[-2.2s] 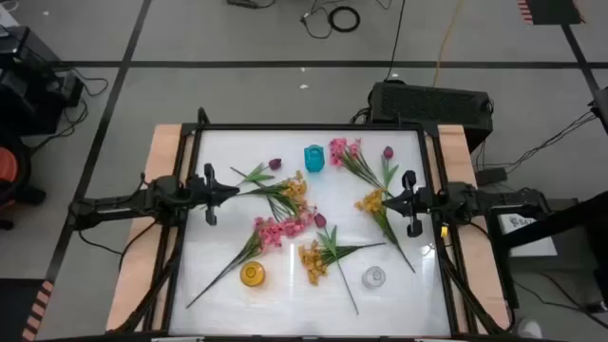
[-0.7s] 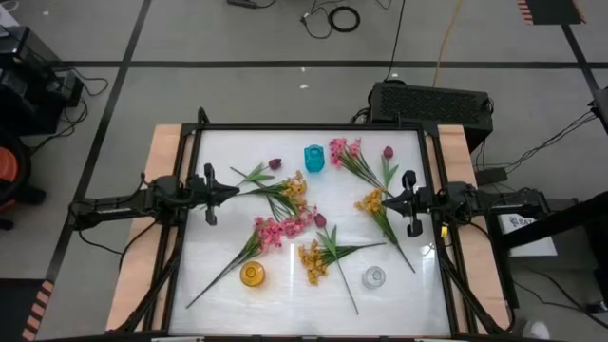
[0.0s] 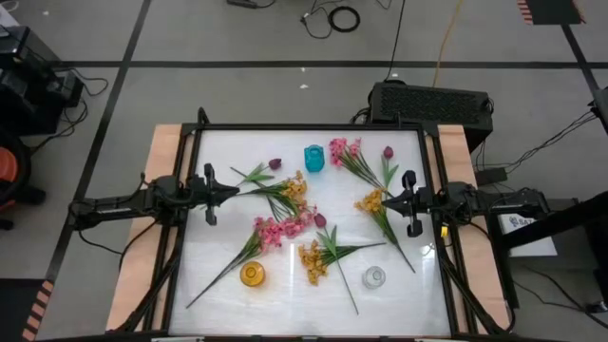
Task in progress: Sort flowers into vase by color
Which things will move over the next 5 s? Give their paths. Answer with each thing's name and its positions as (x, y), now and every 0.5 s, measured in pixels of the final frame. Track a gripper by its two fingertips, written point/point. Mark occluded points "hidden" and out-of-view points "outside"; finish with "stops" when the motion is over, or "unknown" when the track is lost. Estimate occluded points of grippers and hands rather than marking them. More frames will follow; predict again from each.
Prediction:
robot's left gripper: (240, 190)/(240, 192) (240, 190)/(240, 192) (240, 190)/(240, 192) (240, 190)/(240, 192) (240, 190)/(240, 192) (240, 190)/(240, 192) (240, 190)/(240, 191) (225, 168)/(226, 168) (250, 165)/(250, 166) (270, 178)/(271, 179) (273, 174)/(273, 175)
robot's right gripper: (382, 203)/(382, 203) (382, 203)/(382, 203) (382, 203)/(382, 203) (382, 203)/(382, 203) (392, 189)/(392, 189) (393, 166)/(393, 166) (368, 185)/(368, 185) (364, 191)/(364, 191) (359, 188)/(359, 188) (354, 187)/(354, 187) (359, 171)/(364, 165)

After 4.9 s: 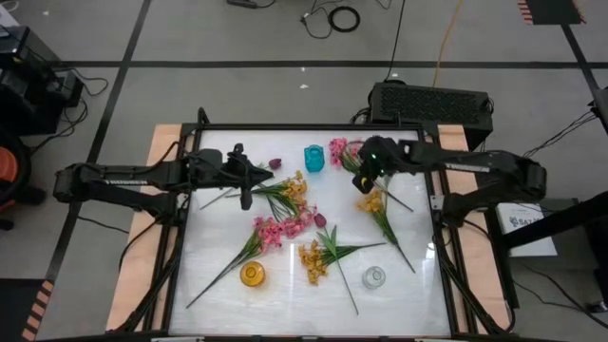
pink flower bunch: (359, 165) (359, 165) (360, 164) (360, 163) (357, 154) (354, 146) (350, 135) (334, 131) (315, 159) (306, 173) (305, 170)
robot's left gripper: (273, 174)/(273, 175) (272, 175)/(272, 177) (272, 176)/(272, 177) (272, 176)/(272, 177) (271, 176)/(271, 178) (271, 176)/(271, 178) (271, 177)/(271, 178) (272, 175)/(272, 177) (276, 171)/(276, 173) (291, 180)/(292, 190) (306, 183)/(308, 201)
robot's right gripper: (359, 170)/(363, 165) (354, 173)/(361, 165) (356, 173)/(363, 165) (358, 173)/(361, 170) (355, 167)/(356, 167) (353, 158)/(354, 157) (350, 139)/(351, 138) (331, 144)/(332, 143) (318, 175)/(318, 174) (306, 189)/(306, 188) (306, 186)/(306, 185)

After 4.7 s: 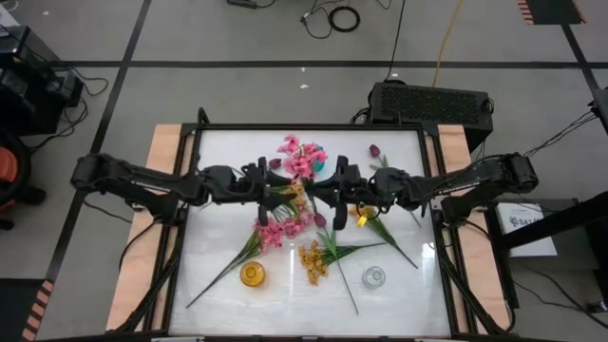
pink flower bunch: (305, 171) (305, 170) (305, 170) (305, 172) (302, 176) (293, 175) (284, 149) (279, 120) (276, 105) (281, 99) (288, 98)
robot's left gripper: (297, 183)/(298, 196) (313, 183)/(315, 204) (321, 186)/(323, 205) (320, 192)/(321, 201) (312, 197)/(312, 198) (304, 196)/(304, 197) (303, 163)/(303, 164) (297, 132)/(297, 133) (294, 121)/(294, 122) (303, 114)/(303, 115) (305, 115)/(306, 116)
robot's right gripper: (306, 188)/(306, 187) (306, 186)/(306, 185) (306, 187)/(306, 186) (306, 188)/(306, 187) (306, 193)/(307, 186) (326, 195)/(328, 182) (332, 199)/(334, 184) (332, 199)/(334, 184) (332, 199)/(333, 184) (334, 188)/(337, 173) (335, 188)/(338, 173)

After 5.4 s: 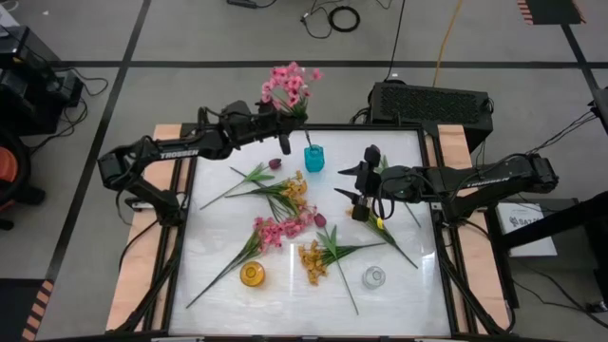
pink flower bunch: (294, 98) (297, 103) (300, 109) (308, 112) (319, 113) (329, 115) stops
robot's left gripper: (307, 116)/(307, 117) (312, 122)/(313, 122) (314, 124)/(315, 127) (312, 125)/(316, 134) (295, 127)/(301, 140) (281, 157)/(285, 171) (275, 191)/(276, 206) (270, 183)/(273, 199) (270, 183)/(272, 195) (271, 189)/(272, 193) (272, 191)/(272, 191)

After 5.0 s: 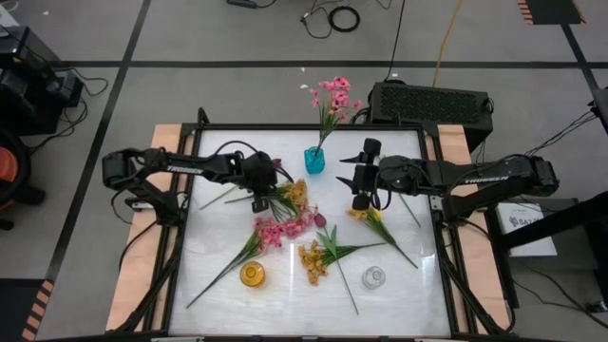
yellow flower bunch: (279, 194) (283, 185) (288, 183) (288, 182) (287, 182) (286, 181) (281, 178) (273, 176) (277, 178) (289, 185) (301, 192)
robot's left gripper: (272, 191)/(272, 192) (271, 186)/(271, 186) (268, 179)/(268, 179) (275, 184)/(276, 186) (278, 181)/(286, 196) (277, 181)/(285, 193) (281, 183)/(282, 184) (261, 186)/(262, 188) (273, 191)/(273, 192) (284, 196)/(284, 199) (298, 202)/(298, 204)
robot's right gripper: (337, 177)/(340, 162) (345, 182)/(347, 168) (347, 185)/(351, 171) (351, 198)/(354, 185) (351, 198)/(354, 185) (351, 198)/(354, 185) (349, 198)/(352, 184) (343, 202)/(346, 188) (312, 216)/(312, 201) (307, 212)/(307, 192) (308, 209)/(308, 185)

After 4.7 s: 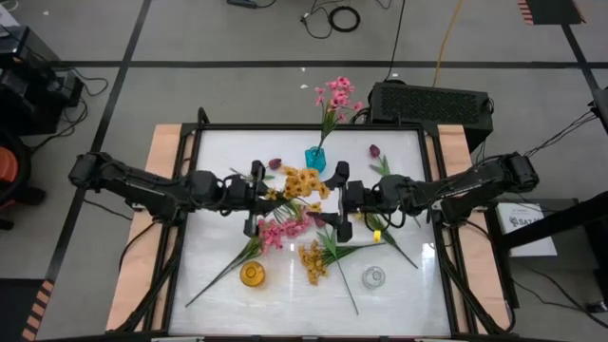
yellow flower bunch: (296, 189) (306, 195) (317, 199) (337, 193) (356, 188) (374, 188) (389, 198) (404, 208) (398, 222) (392, 230) (391, 233)
robot's left gripper: (291, 198)/(291, 200) (302, 202)/(302, 204) (312, 206)/(312, 208) (312, 205)/(312, 207) (311, 197)/(309, 216) (297, 201)/(294, 224) (295, 192)/(297, 214) (299, 198)/(301, 219) (302, 203)/(304, 223) stops
robot's right gripper: (307, 211)/(307, 188) (308, 209)/(308, 185) (308, 209)/(308, 188) (308, 199)/(308, 199) (320, 195)/(320, 195) (390, 185)/(390, 185) (396, 197)/(396, 196) (398, 218)/(398, 217) (391, 232)/(391, 232) (384, 235)/(384, 235) (384, 236)/(384, 236)

